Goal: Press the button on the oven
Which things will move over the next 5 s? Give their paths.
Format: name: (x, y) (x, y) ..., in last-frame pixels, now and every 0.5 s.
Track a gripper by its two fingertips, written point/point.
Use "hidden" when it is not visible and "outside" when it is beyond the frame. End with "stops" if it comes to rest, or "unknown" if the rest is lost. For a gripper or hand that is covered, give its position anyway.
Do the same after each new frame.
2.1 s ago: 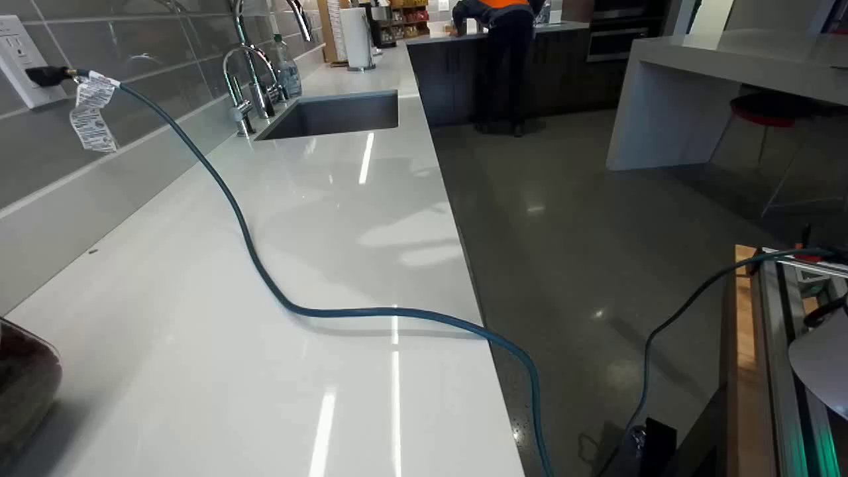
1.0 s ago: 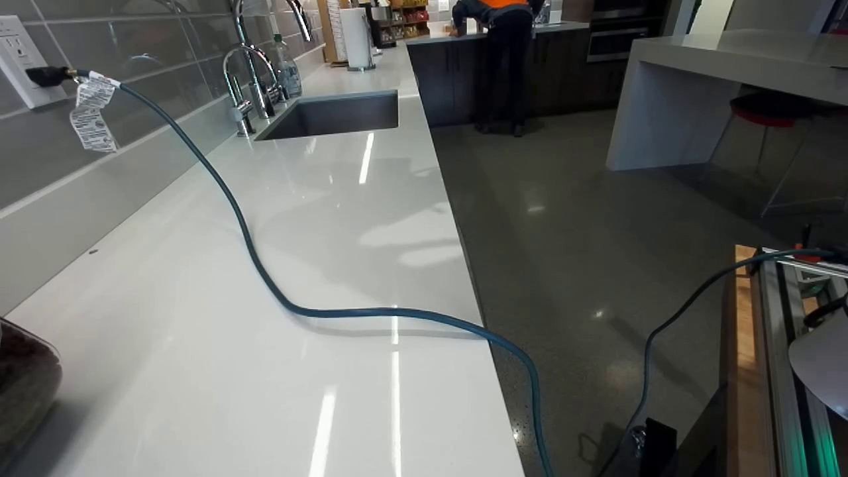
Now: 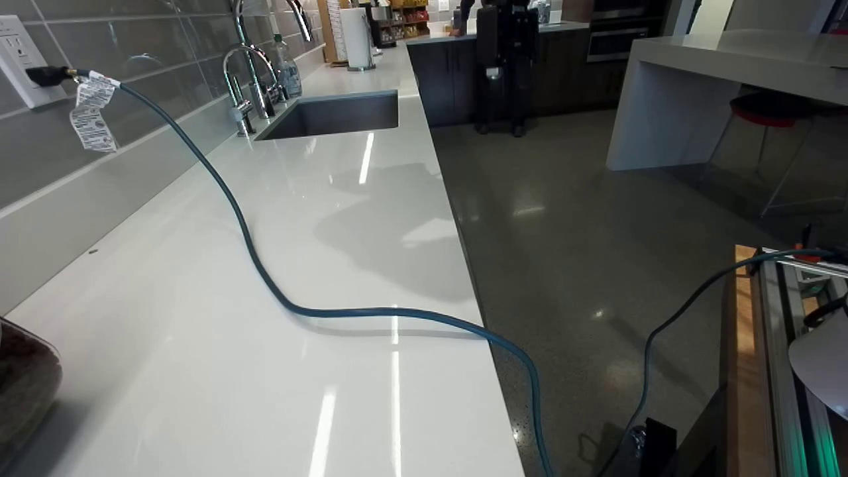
gripper: (522, 87)/(500, 96) (528, 111)/(523, 120) (525, 127)/(531, 138) (523, 138)/(530, 150) (523, 141)/(530, 153) (508, 166)/(518, 184) (500, 181)/(515, 202) (497, 197)/(515, 216) (495, 205)/(512, 225) (492, 210)/(507, 231) (491, 226)/(497, 235)

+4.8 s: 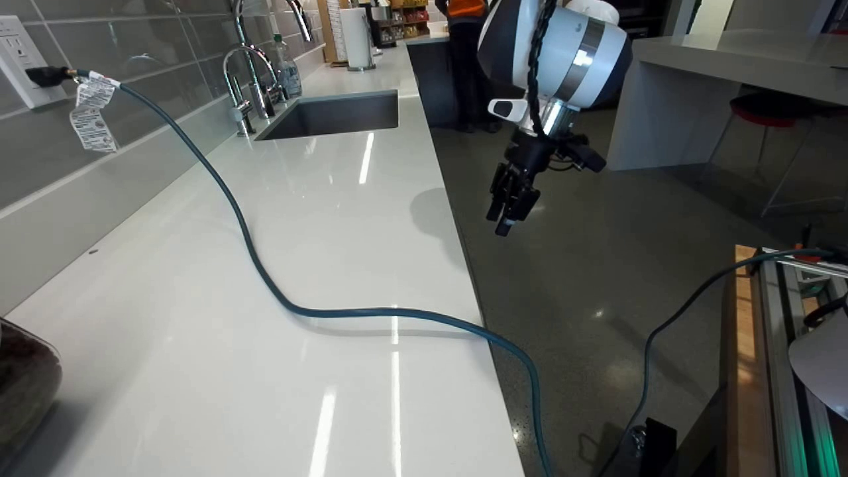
gripper: (491, 220)/(501, 234) (489, 233)/(490, 234) (482, 239)/(482, 239) (478, 239)/(478, 239) (474, 241)/(474, 241) stops

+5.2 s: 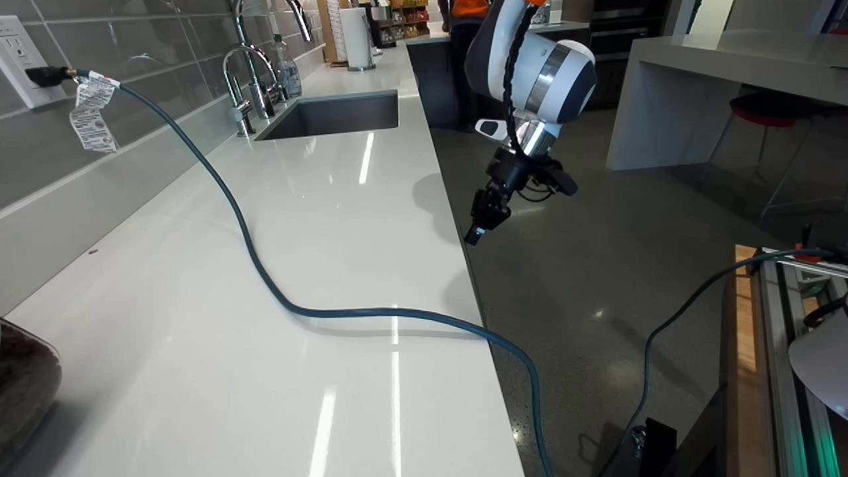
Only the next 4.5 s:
gripper: (470, 243)/(471, 243) (473, 245)/(473, 245) (473, 235)/(479, 243) (478, 221)/(490, 237) (489, 219)/(499, 237) (497, 207)/(507, 226) (499, 191)/(510, 212) (501, 174)/(513, 193) (493, 153)/(505, 172) (489, 138)/(501, 158)

